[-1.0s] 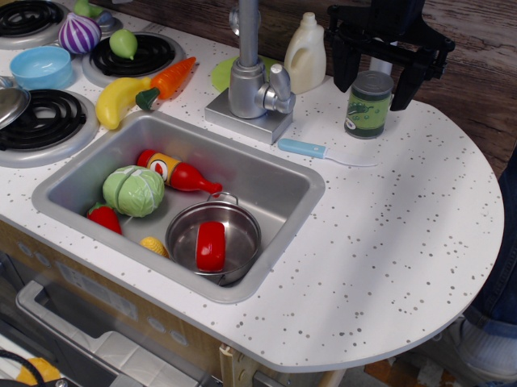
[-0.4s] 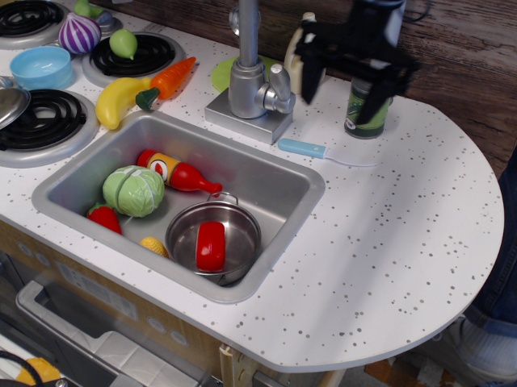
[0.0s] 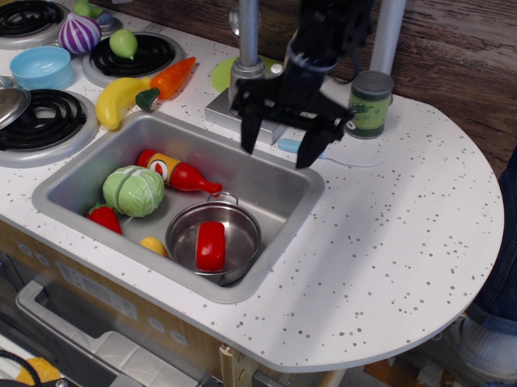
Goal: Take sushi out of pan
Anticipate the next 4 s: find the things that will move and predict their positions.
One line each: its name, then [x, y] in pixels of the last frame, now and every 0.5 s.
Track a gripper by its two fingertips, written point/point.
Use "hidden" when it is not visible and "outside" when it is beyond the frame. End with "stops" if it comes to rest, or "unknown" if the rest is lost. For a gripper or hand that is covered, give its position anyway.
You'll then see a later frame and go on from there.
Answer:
red toy sushi: [211, 247] [211, 247] [211, 247] [214, 241] [230, 215] [246, 189] [297, 183] [335, 223] [330, 235]
black robot gripper: [247, 152]/[301, 168] [224, 184]/[276, 197] [200, 216]/[251, 227] [185, 237]/[235, 246] [204, 214]/[251, 223] [222, 192]/[267, 200] [273, 187]/[320, 195] [311, 225]/[357, 234] [307, 235]/[353, 244]

